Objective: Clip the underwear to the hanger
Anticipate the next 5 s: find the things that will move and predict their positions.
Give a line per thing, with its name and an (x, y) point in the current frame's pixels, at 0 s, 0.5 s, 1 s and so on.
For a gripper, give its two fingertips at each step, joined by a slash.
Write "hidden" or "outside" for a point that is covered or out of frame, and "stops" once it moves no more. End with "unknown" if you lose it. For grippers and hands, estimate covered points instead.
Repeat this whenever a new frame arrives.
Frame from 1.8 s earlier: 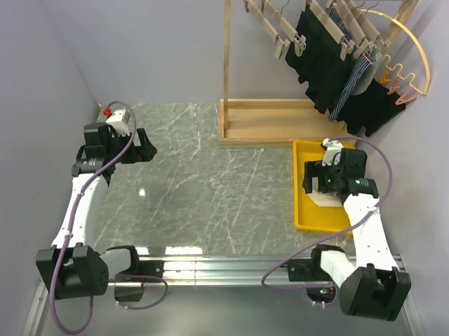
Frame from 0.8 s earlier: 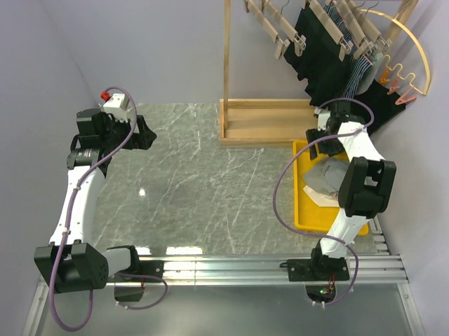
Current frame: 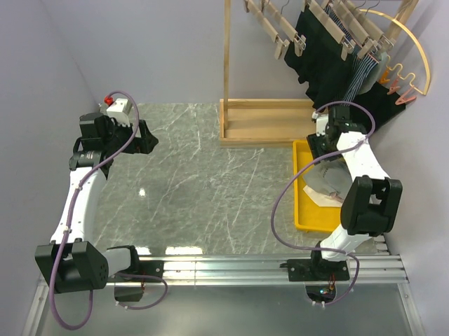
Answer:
grey underwear: (331, 178) (331, 178) (331, 178) (310, 178) (277, 181) (237, 189) (236, 190) (236, 190) (234, 189) (219, 187) (212, 186)
robot's left gripper: (135, 137)/(157, 140) (135, 139)/(157, 141) (136, 139)/(157, 142) (136, 140)/(158, 143) (140, 142)/(160, 142) (139, 149)/(157, 145) (176, 177)/(185, 175) (191, 188)/(199, 186) (201, 185)/(201, 185) (177, 185)/(177, 185) (178, 186)/(178, 186)
robot's right gripper: (315, 164)/(329, 160) (310, 179)/(319, 177) (313, 179)/(313, 179) (308, 155)/(308, 155) (236, 175)/(236, 175) (196, 169)/(204, 167) (259, 158)/(268, 156) (262, 170)/(269, 169) (259, 174)/(267, 173) (258, 169)/(264, 169) (239, 162)/(245, 163)

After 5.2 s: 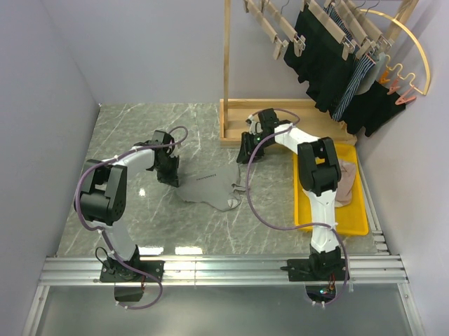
grey underwear: (212, 186) (211, 183) (210, 170) (210, 156) (213, 193) stops
robot's left gripper: (178, 186)/(178, 186) (178, 186)/(178, 186) (175, 154)/(175, 154) (171, 145)/(171, 145) (176, 176)/(176, 176) (183, 173)/(183, 173) (172, 162)/(181, 173) (180, 206)/(179, 219) (193, 208)/(192, 217) (190, 216)/(187, 226) (195, 213)/(192, 223)
robot's right gripper: (237, 162)/(242, 163) (236, 167)/(236, 167) (243, 141)/(243, 141) (257, 147)/(257, 147) (255, 180)/(255, 180) (247, 167)/(249, 166) (249, 174)/(255, 169) (247, 212)/(247, 205) (243, 209)/(243, 202) (235, 216)/(235, 208) (232, 214)/(231, 210)

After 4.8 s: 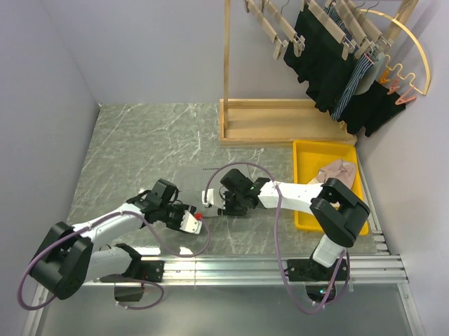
grey underwear: (213, 190) (213, 191) (217, 199) (222, 207) (225, 211) stops
robot's left gripper: (193, 215)/(190, 225) (194, 214)/(191, 222) (188, 219)/(186, 228) (183, 216)/(183, 225) (179, 186)/(183, 204) (168, 150)/(184, 165) (166, 140)/(185, 152) (166, 135)/(185, 146) (163, 139)/(182, 148) (161, 140)/(180, 149) (160, 141)/(180, 151)
robot's right gripper: (232, 214)/(232, 207) (230, 213)/(230, 213) (234, 218)/(234, 218) (242, 231)/(242, 231) (244, 237)/(243, 218) (263, 150)/(278, 131) (304, 80)/(329, 74) (300, 56)/(322, 53) (296, 48)/(317, 45) (293, 41)/(310, 37) (296, 37)/(301, 36)

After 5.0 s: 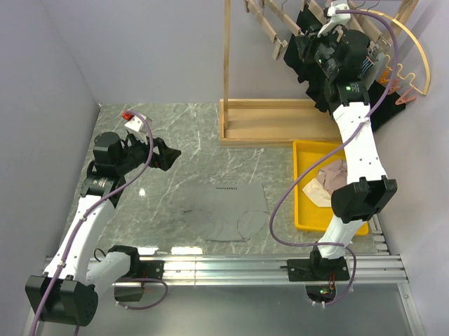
wooden clip hanger: (285, 17) (289, 18) (304, 31) (306, 86) (259, 155) (240, 169) (231, 175) (229, 178) (227, 177) (226, 180) (225, 182)
robot's left gripper: (160, 141)/(180, 151) (160, 143)/(180, 152) (163, 144)/(182, 153) (171, 151)/(186, 162) (180, 168)/(187, 188) (187, 162)/(191, 177) (193, 173)/(193, 186) (196, 179)/(192, 192) (188, 166)/(189, 184) (194, 177)/(193, 195) (196, 190)/(195, 202)
robot's right gripper: (296, 37)/(301, 36) (302, 30)/(308, 29) (318, 49)/(324, 47) (326, 104)/(332, 104) (285, 165)/(288, 163) (268, 168)/(269, 165) (263, 173)/(264, 169) (261, 175)/(262, 172) (260, 173)/(261, 169) (258, 175)/(258, 172) (257, 176)/(258, 172)

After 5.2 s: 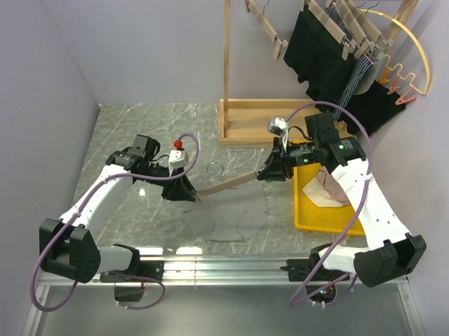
wooden clip hanger: (225, 183) (227, 179) (213, 158) (201, 150) (195, 147) (195, 146) (198, 146) (203, 154) (212, 159) (217, 163) (218, 164)
robot's left gripper: (196, 193)/(196, 199) (194, 193)/(194, 194) (185, 182)/(185, 182) (175, 172)/(175, 172) (173, 170)/(173, 170) (173, 167)/(173, 167) (177, 167)/(177, 167) (180, 173)/(180, 173) (185, 175)/(185, 175) (189, 179)/(189, 179) (190, 179)/(190, 179)
robot's right gripper: (257, 177)/(258, 173) (257, 179)/(259, 166) (257, 155)/(264, 146) (224, 166)/(227, 163) (202, 178)/(209, 173) (196, 190)/(205, 185) (201, 186)/(206, 184) (202, 184)/(202, 184) (201, 190)/(201, 190) stops

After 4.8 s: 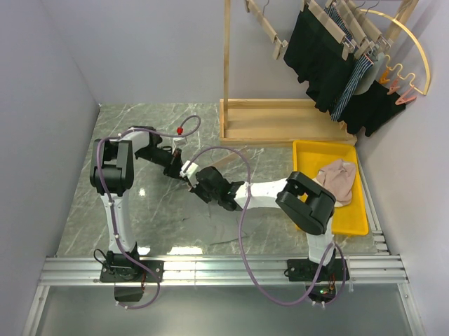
wooden clip hanger: (217, 164) (218, 165) (222, 171) (224, 174) (226, 181) stops
robot's left gripper: (190, 180)/(190, 180) (190, 179)/(190, 179) (193, 183)/(193, 183) (195, 183)/(194, 185) (194, 182)/(193, 186) (190, 180)/(190, 183) (184, 161)/(186, 166) (191, 156)/(194, 164) (197, 154)/(200, 163) stops
robot's right gripper: (199, 189)/(199, 189) (198, 188)/(198, 188) (198, 188)/(198, 188) (199, 187)/(199, 187) (199, 187)/(199, 187) (198, 191)/(201, 187) (207, 175)/(218, 165) (268, 170)/(273, 169) (267, 184)/(271, 184) (265, 181)/(269, 182) (263, 182)/(266, 183)

